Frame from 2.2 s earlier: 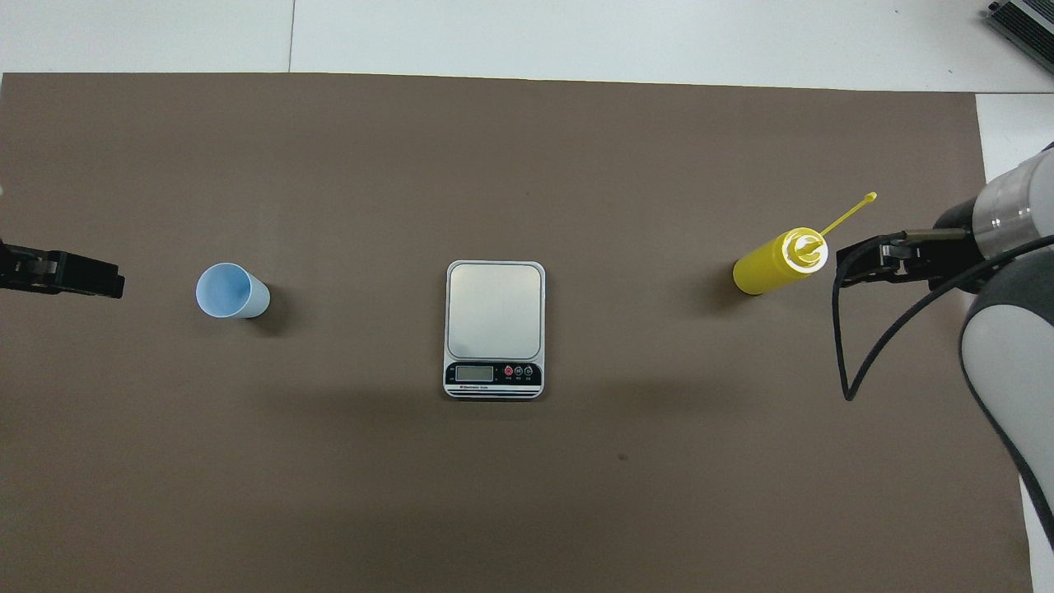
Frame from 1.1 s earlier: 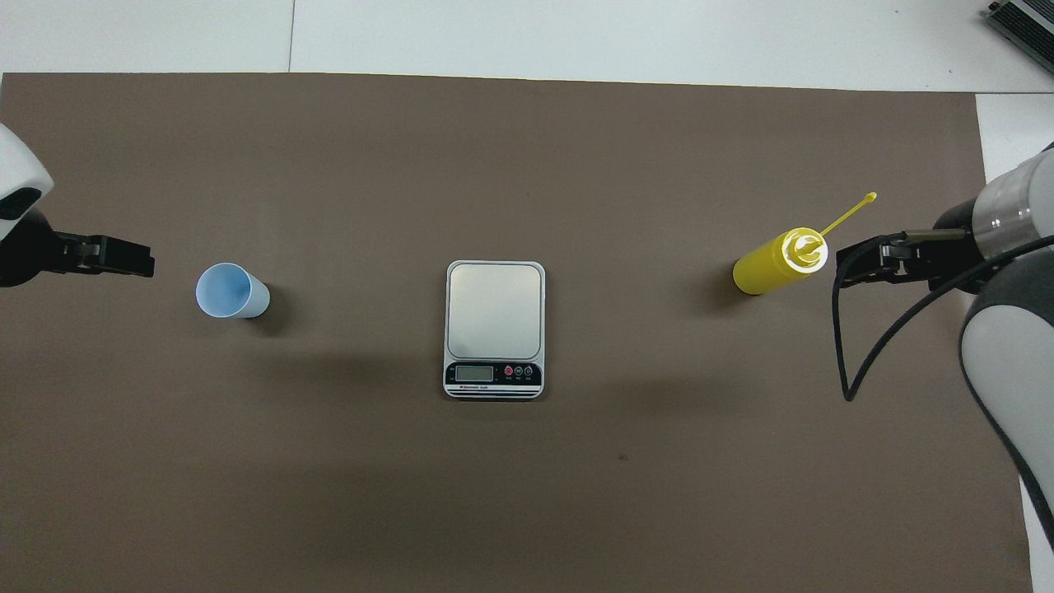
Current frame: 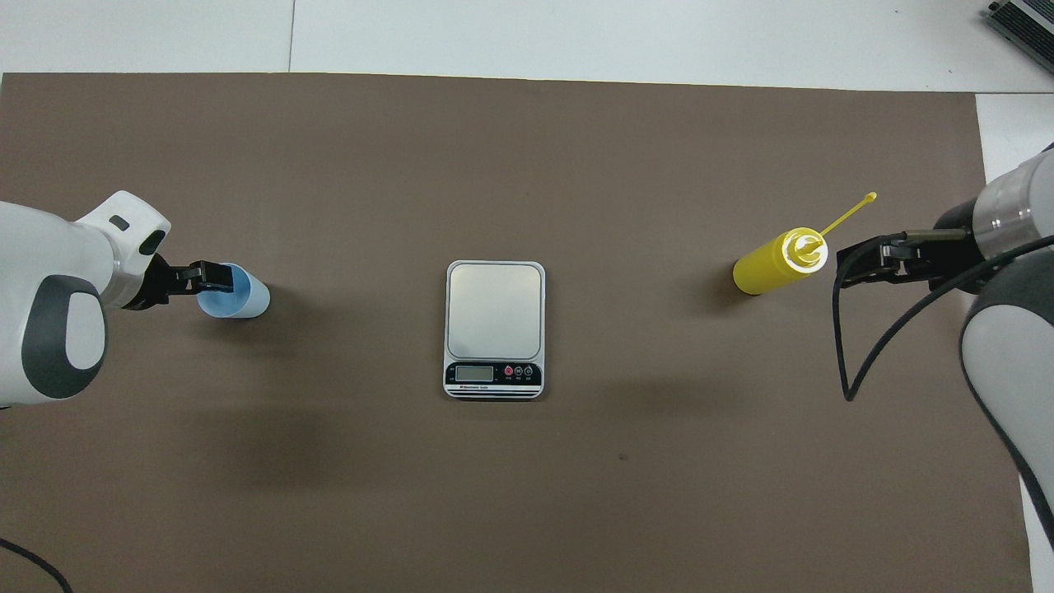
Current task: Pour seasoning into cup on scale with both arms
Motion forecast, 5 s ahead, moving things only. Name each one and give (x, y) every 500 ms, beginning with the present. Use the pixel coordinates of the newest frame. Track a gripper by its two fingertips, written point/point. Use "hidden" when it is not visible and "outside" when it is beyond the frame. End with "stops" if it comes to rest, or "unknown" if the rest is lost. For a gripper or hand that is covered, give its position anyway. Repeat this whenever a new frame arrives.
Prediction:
blue cup: (234, 292) (234, 291) (228, 282) (232, 253) (348, 253) (450, 280) (484, 296) stops
robot's left gripper: (224, 283)/(163, 294) (224, 292)/(187, 300) (206, 287)/(204, 287) (184, 248)/(182, 249) (341, 257)/(339, 258) (431, 286)/(428, 286) (460, 295)/(458, 296) (467, 297)/(465, 297) (476, 298)/(459, 300) (425, 254)/(356, 264) (262, 248)/(180, 249)
robot's right gripper: (929, 280)/(843, 277) (929, 280)/(843, 277) (929, 280)/(844, 277) (930, 280)/(844, 277) (934, 304)/(847, 301) (928, 301)/(842, 299) (926, 298)/(840, 296) (926, 298)/(840, 297) (926, 298)/(840, 297) (928, 298)/(841, 296) (942, 298)/(856, 294)

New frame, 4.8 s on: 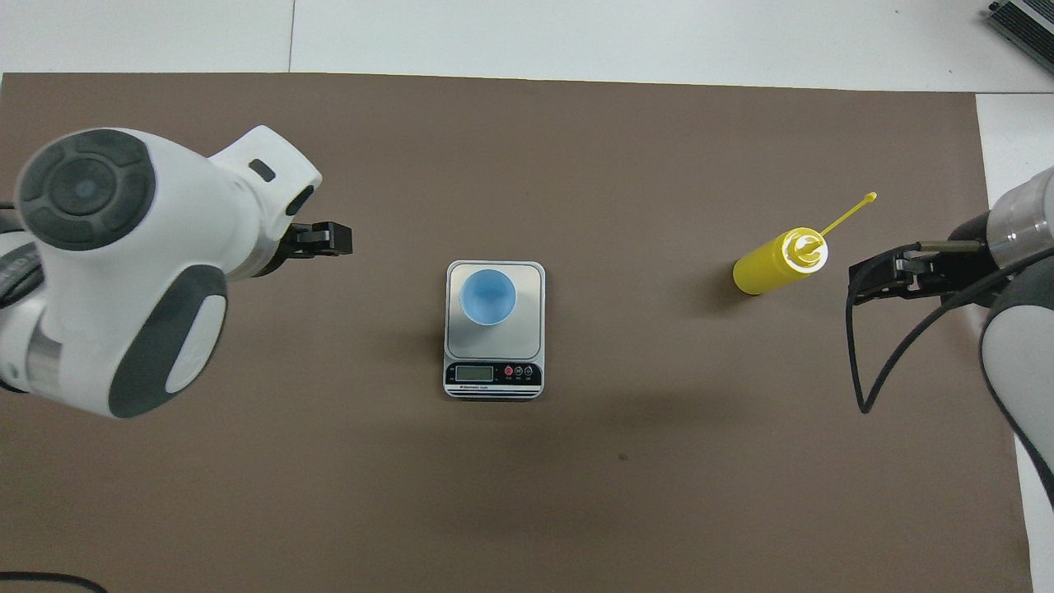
robot's left gripper: (330, 244)/(253, 249) (158, 254)/(69, 249) (158, 266)/(70, 259) stops
robot's right gripper: (942, 298)/(855, 294) (945, 298)/(859, 294) (954, 299)/(867, 293) (992, 284)/(906, 272) (1034, 264)/(950, 239) (1030, 202)/(965, 156) (971, 185)/(938, 123) (913, 245)/(888, 186) (849, 276)/(828, 220) (800, 285)/(784, 228) (768, 282)/(759, 241)

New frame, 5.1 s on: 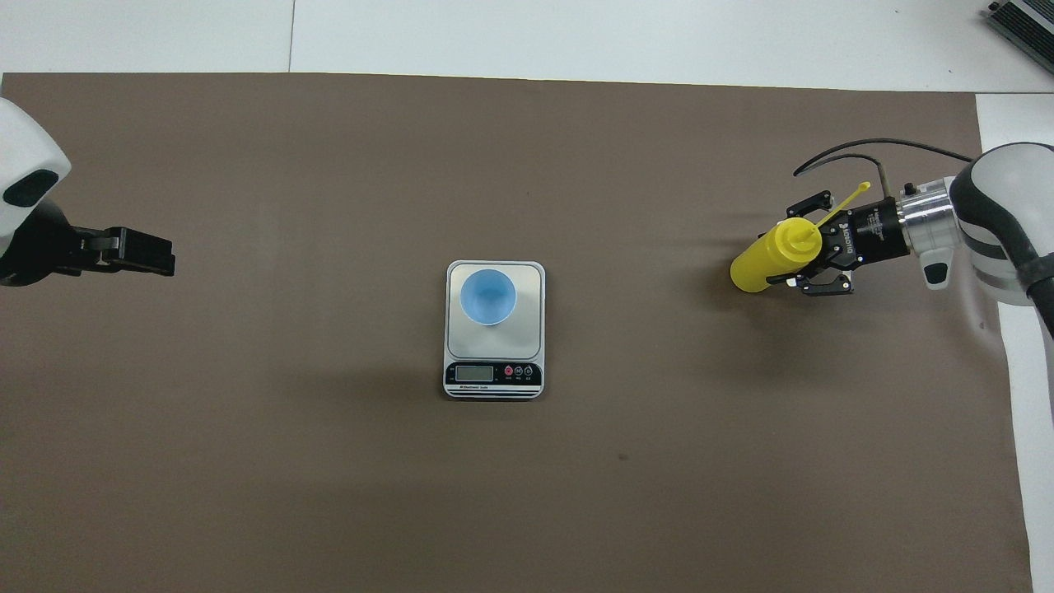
yellow squeeze bottle: (776, 255) (726, 218) (630, 217) (605, 225) (592, 234) (581, 218) (572, 201) (562, 200) (557, 202) (580, 183) (642, 175)
robot's right gripper: (766, 279)/(758, 241) (717, 243)/(718, 207) (630, 246)/(635, 214) (591, 267)/(591, 233) (583, 257)/(578, 222) (579, 232)/(567, 199) (572, 216)/(553, 186) (569, 208)/(541, 185) (565, 215)/(535, 195) (573, 202)/(545, 178) (641, 194)/(631, 158)

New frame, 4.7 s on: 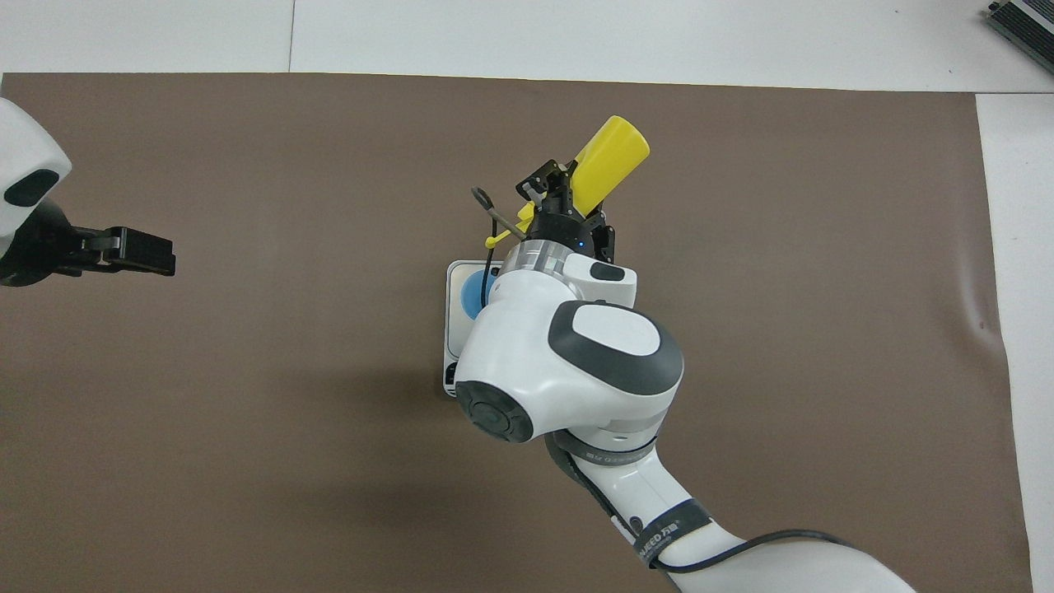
yellow squeeze bottle: (591, 175) (665, 175) (691, 189) (783, 228) (808, 278) (805, 292) (813, 289) stops
robot's right gripper: (595, 193)/(571, 164) (662, 194)/(659, 156) (704, 211)/(707, 173) (778, 248)/(779, 213) (803, 302)/(801, 268) (807, 321)/(802, 260) (860, 320)/(845, 259) (925, 273)/(902, 213) (940, 251)/(889, 203) (929, 273)/(852, 249) (957, 272)/(868, 260)

